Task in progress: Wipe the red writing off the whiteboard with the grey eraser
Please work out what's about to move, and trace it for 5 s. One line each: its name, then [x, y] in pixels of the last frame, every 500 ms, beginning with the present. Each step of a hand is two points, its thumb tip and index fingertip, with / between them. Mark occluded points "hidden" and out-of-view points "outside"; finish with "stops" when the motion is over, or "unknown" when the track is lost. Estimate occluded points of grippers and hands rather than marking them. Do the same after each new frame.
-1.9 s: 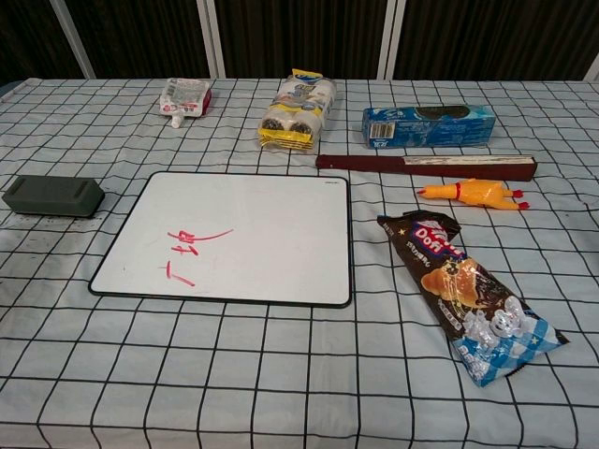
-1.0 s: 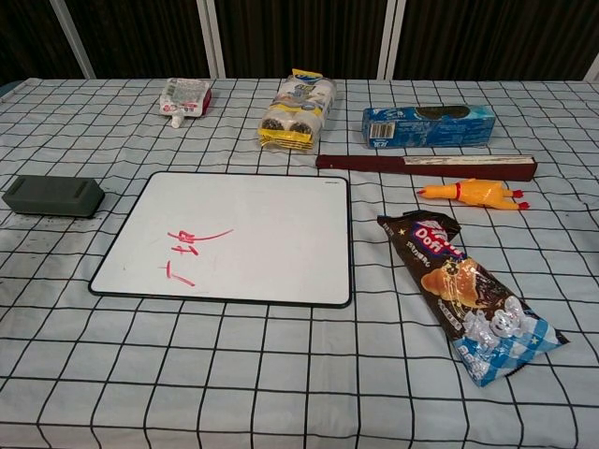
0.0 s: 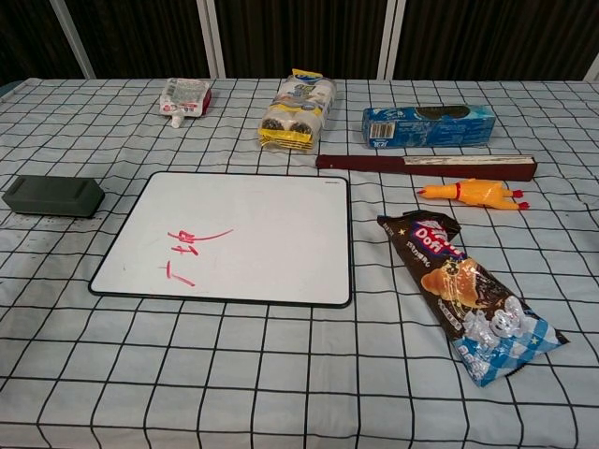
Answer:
grey eraser: [53, 195] [53, 195] [53, 195] [53, 195] [53, 195] [54, 195] [55, 195] [75, 161] [142, 162] [191, 198] [191, 216]
left robot hand: outside outside [0, 182]/[30, 146] [20, 200]/[47, 163] [31, 207]/[55, 176] [35, 207]/[55, 181] [37, 206]/[54, 181] [55, 173]/[73, 145] [121, 172]/[140, 145] [167, 207]/[187, 180] [167, 225]/[188, 196]

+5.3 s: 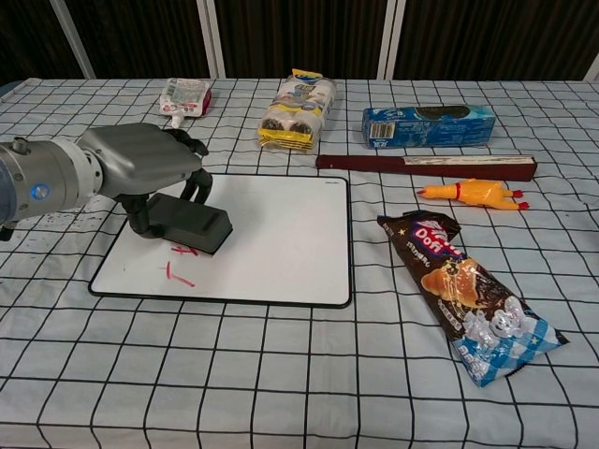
grey eraser: [185, 223] [168, 250] [171, 266] [191, 236] [194, 207] [155, 178] [82, 164] [22, 187] [20, 205] [24, 210] [24, 210]
left robot hand: [161, 232]/[183, 201] [143, 258]/[169, 227] [145, 275]/[174, 243] [166, 246]/[192, 215] [170, 218]/[193, 188] [131, 188]/[153, 159] [57, 176]/[81, 146] [0, 199]/[21, 170] [0, 212]/[26, 180] [0, 210]/[42, 166] outside

